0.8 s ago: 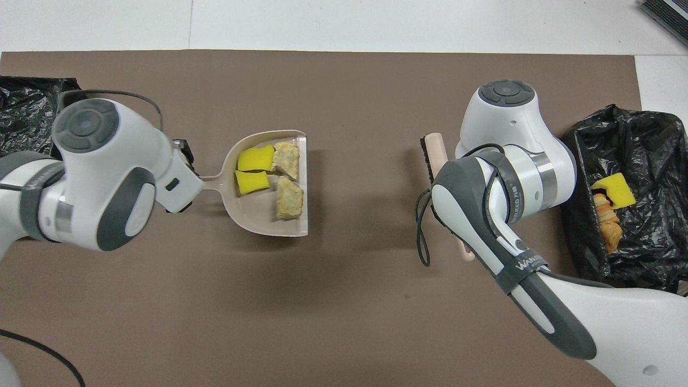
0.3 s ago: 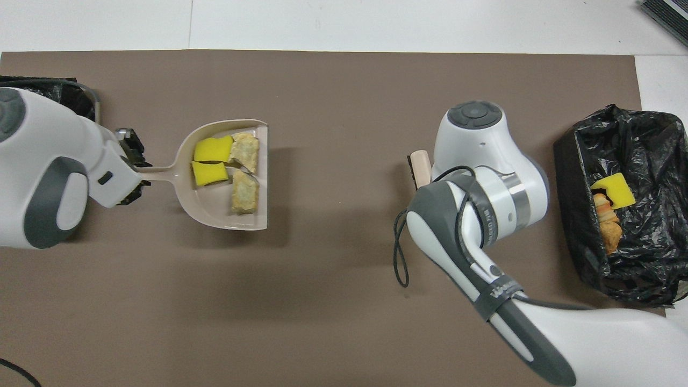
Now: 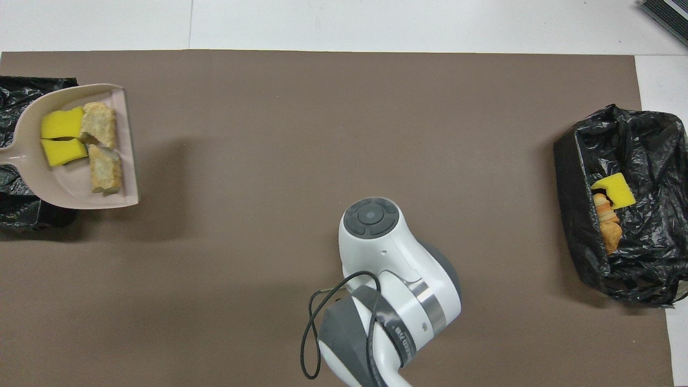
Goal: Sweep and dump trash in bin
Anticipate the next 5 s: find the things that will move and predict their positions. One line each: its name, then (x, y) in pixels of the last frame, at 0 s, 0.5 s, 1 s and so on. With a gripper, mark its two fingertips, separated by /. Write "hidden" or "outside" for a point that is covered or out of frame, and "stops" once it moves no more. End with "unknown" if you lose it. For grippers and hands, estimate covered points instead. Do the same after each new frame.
beige dustpan: (67, 147) (1, 145) hidden hidden hidden hidden hidden (180, 144) (278, 148) (308, 160) (325, 169)
yellow sponge piece: (62, 124) hidden hidden hidden (5, 151) stops
yellow sponge piece: (63, 152) hidden hidden hidden (2, 176) stops
bread piece: (99, 124) (14, 126) hidden hidden (31, 142) (31, 142) (31, 142) hidden (31, 142) stops
bread piece: (104, 169) (23, 171) hidden hidden (25, 185) stops
robot's left gripper: outside outside outside outside outside outside outside (150, 167)/(146, 153) (251, 195)/(239, 187) (304, 212)/(290, 208) (334, 222)/(320, 221)
robot's right gripper: (380, 323)/(368, 324) (361, 351)/(349, 353) (349, 367)/(337, 369) (346, 374)/(334, 375) (375, 338)/(333, 337) (443, 262)/(398, 263) (524, 205)/(477, 212) (554, 197)/(505, 202) (629, 184)/(574, 189) (670, 186)/(610, 191) (663, 191)/(604, 195)

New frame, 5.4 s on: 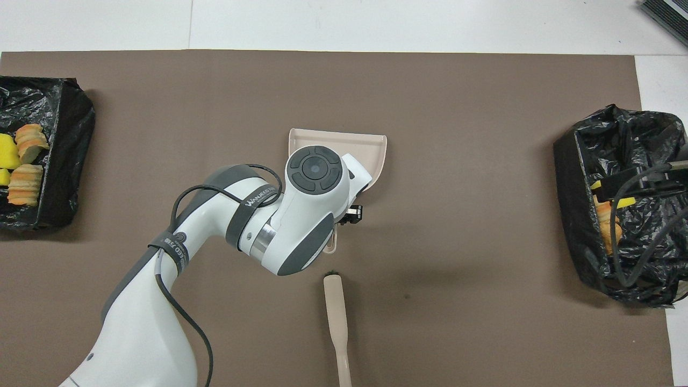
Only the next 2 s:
robot's left gripper: (340, 219)/(315, 217) (271, 184)/(228, 184) (167, 169)/(116, 163) (91, 187)/(26, 178) (76, 190)/(10, 181)

